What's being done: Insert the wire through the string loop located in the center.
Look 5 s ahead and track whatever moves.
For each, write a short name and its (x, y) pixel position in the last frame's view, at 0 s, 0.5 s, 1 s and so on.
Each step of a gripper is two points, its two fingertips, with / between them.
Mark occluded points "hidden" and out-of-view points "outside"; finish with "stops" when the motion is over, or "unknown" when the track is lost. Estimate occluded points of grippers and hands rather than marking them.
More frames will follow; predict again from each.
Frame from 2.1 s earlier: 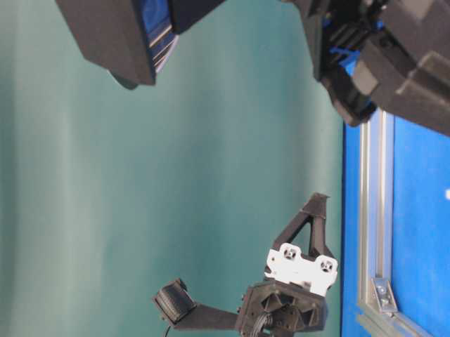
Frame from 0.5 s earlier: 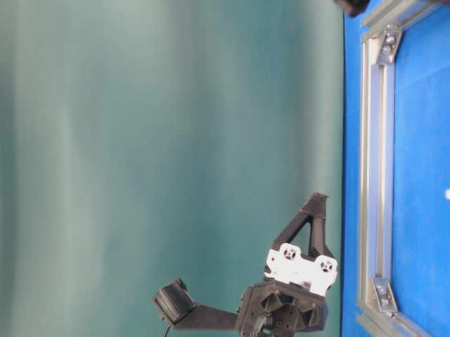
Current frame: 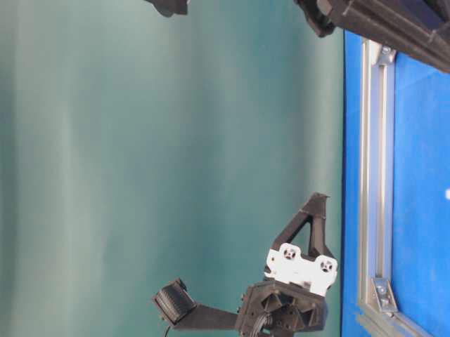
left gripper: (319, 194)/(322, 194) (319, 194)/(322, 194) (319, 194)/(322, 194) (319, 194)/(322, 194) (319, 194)/(322, 194) (319, 194)/(322, 194) (319, 194)/(323, 195) (335, 207)/(339, 208) (377, 242)/(383, 244) (408, 270)/(420, 278) (406, 268)/(432, 288)

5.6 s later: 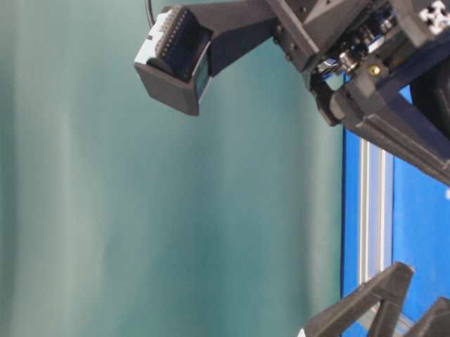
black wire: hidden hidden hidden hidden hidden hidden hidden (448, 260) (447, 284) hidden hidden

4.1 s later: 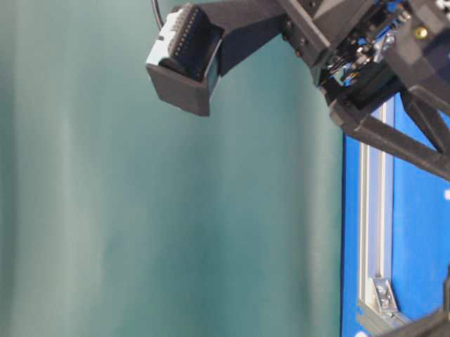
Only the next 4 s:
right gripper: outside outside outside outside outside (412, 176)/(440, 155) (361, 174)/(404, 153) (359, 175)/(401, 154) (359, 175)/(401, 154)

